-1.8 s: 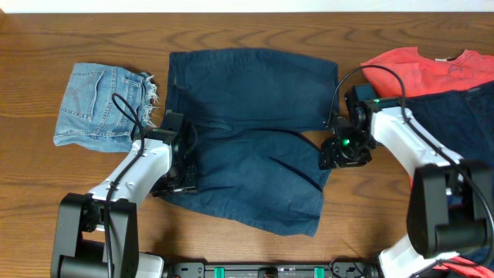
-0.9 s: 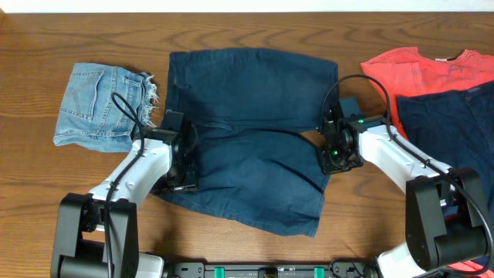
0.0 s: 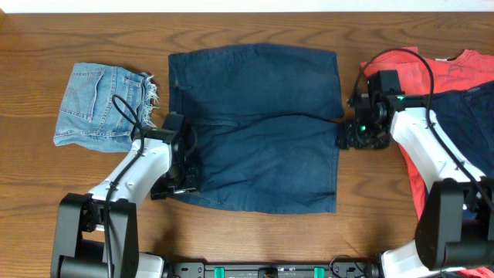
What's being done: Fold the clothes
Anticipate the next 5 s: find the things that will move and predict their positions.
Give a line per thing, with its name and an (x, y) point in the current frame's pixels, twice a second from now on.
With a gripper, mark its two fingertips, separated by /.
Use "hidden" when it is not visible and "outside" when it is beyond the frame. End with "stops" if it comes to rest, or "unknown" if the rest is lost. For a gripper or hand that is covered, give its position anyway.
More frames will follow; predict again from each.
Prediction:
dark blue shorts: (254, 130) (254, 130) (254, 130) (254, 130) (258, 131) (267, 135) (267, 135) (265, 137) stops
robot's left gripper: (169, 196)/(194, 192) (174, 179)/(200, 175) (171, 183)/(198, 179) (171, 179)/(198, 175) (171, 171)/(198, 167) (170, 172)/(199, 169) (188, 173)/(197, 172) (182, 196)/(184, 195) (167, 197)/(172, 195) (186, 187)/(199, 182) (186, 223)/(187, 223)
robot's right gripper: (337, 144)/(356, 144) (316, 205)/(336, 208) (336, 216)/(337, 216) (324, 195)/(350, 203) (324, 206)/(329, 209) (363, 197)/(377, 207) (360, 117)/(364, 119) (340, 137)/(343, 138) (361, 138)/(375, 146) (360, 120)/(377, 127) (339, 112)/(348, 114)

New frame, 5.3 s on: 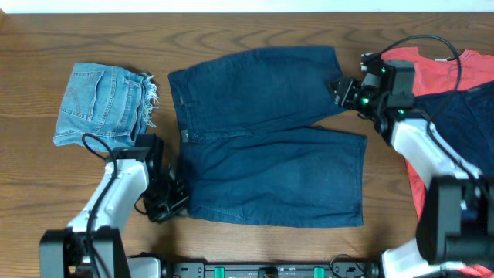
dark blue shorts: (266, 139) (266, 139) (258, 153) stops
robot's left gripper: (188, 212)/(189, 211) (189, 190)/(195, 187) (184, 226)/(185, 225) (177, 226)/(178, 225) stops
robot's right gripper: (327, 83)/(339, 87) (324, 68)/(337, 74) (330, 64)/(347, 70) (307, 69)/(320, 72) (298, 65)/(313, 72) (307, 23)/(314, 26) (297, 51)/(309, 61) (292, 40)/(299, 57) (291, 44)/(307, 51) (300, 59)/(317, 66) (302, 58)/(304, 59)

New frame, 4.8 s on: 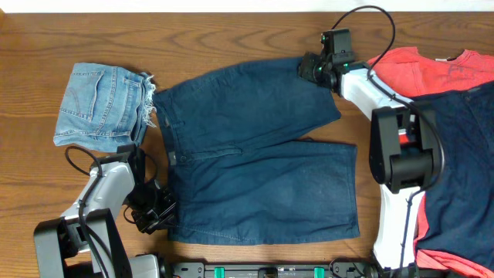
dark blue shorts: (256, 155) (257, 148) (258, 149) (258, 149) (258, 149) (258, 149) (258, 149) (262, 149) (268, 150) (272, 151) (272, 151)
robot's left gripper: (177, 224)/(177, 223) (177, 224)/(177, 223) (175, 225)/(179, 222) (170, 202)/(173, 200) (175, 179)/(178, 177) (174, 159)/(179, 157) (165, 147)/(172, 145) (164, 148)/(171, 145) (163, 148)/(171, 145) (165, 166)/(173, 162) (177, 220)/(188, 211)
robot's right gripper: (299, 66)/(314, 72) (305, 22)/(308, 23) (313, 55)/(333, 68) (329, 103)/(336, 106) (351, 99)/(362, 105) (323, 102)/(336, 105) (351, 110)/(352, 111) (329, 110)/(336, 112) (353, 116)/(353, 116) (359, 95)/(375, 102) (360, 121)/(381, 131)

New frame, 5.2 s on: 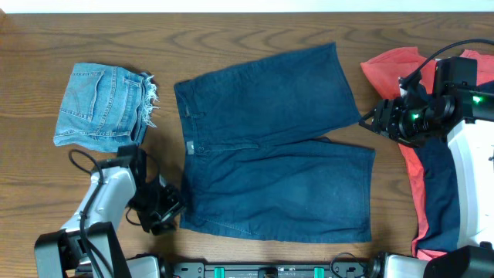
dark blue shorts: (272, 151) (271, 152) (270, 152) (270, 152) (270, 152) (270, 151) (267, 139) (261, 136) (259, 138) (261, 133) (259, 129)
robot's left gripper: (177, 227)/(192, 214) (188, 222)/(189, 221) (189, 222)/(189, 221) (189, 221)/(189, 221) (189, 221)/(189, 221) (189, 221)/(190, 220) (186, 218)/(187, 217) (180, 210)/(181, 209) (177, 208)/(178, 207) (171, 181)/(172, 181) (168, 153)/(169, 152)
robot's right gripper: (361, 122)/(382, 132) (357, 144)/(379, 156) (347, 199)/(365, 212) (351, 229)/(361, 237) (350, 237)/(366, 253) (358, 239)/(358, 239) (363, 199)/(363, 199) (378, 154)/(378, 154) (375, 132)/(375, 132) (352, 104)/(352, 104) (333, 74)/(333, 74)

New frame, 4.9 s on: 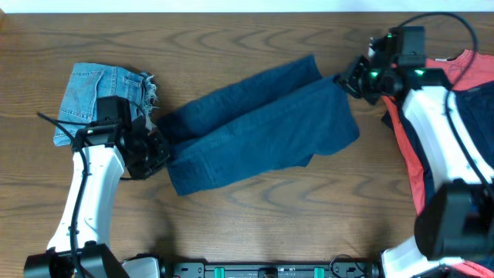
dark blue shorts: (260, 129) (255, 126) (253, 128) (252, 130) (272, 147) (272, 147) (273, 147) (287, 147) stops
robot's left gripper: (169, 158)/(170, 157) (149, 150)/(162, 142) (147, 161)/(163, 151) (147, 160)/(163, 150) (147, 161)/(164, 153) (145, 152)/(163, 144) (147, 150)/(164, 143) (147, 149)/(165, 141) (164, 115)/(173, 113) (188, 115)/(191, 114) (211, 121)/(212, 121)
robot's right gripper: (336, 78)/(336, 78) (318, 52)/(336, 66) (348, 100)/(365, 107) (337, 130)/(337, 130) (350, 134)/(371, 139) (341, 107)/(360, 109) (343, 109)/(343, 109) (363, 105)/(363, 105) stops

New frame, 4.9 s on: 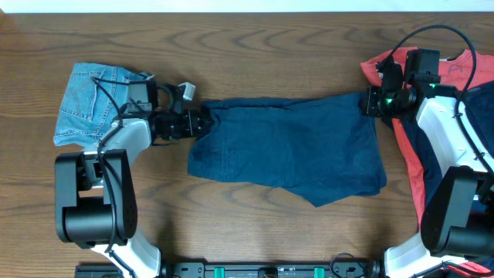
dark blue shorts: (290, 147) (290, 147) (290, 147) (294, 146) (310, 142) (308, 143) (305, 143) (288, 141) (259, 136) (267, 138) (275, 141)
robot's left gripper: (211, 122)/(212, 121) (201, 118)/(203, 118) (190, 111)/(191, 111) (193, 108)/(195, 107) (191, 109)/(196, 108) (195, 118)/(209, 118) (217, 138)/(225, 139) (192, 140)/(192, 140) (166, 136)/(178, 132) (180, 155)/(196, 151) (168, 166)/(187, 162)
robot's right gripper: (361, 103)/(361, 103) (361, 103)/(361, 103) (361, 103)/(361, 103) (367, 98)/(367, 98) (390, 104)/(397, 107) (379, 115)/(398, 123) (339, 127)/(356, 129) (337, 139)/(352, 141) (334, 167)/(334, 167) (344, 169)/(356, 173) (336, 169)/(352, 173)

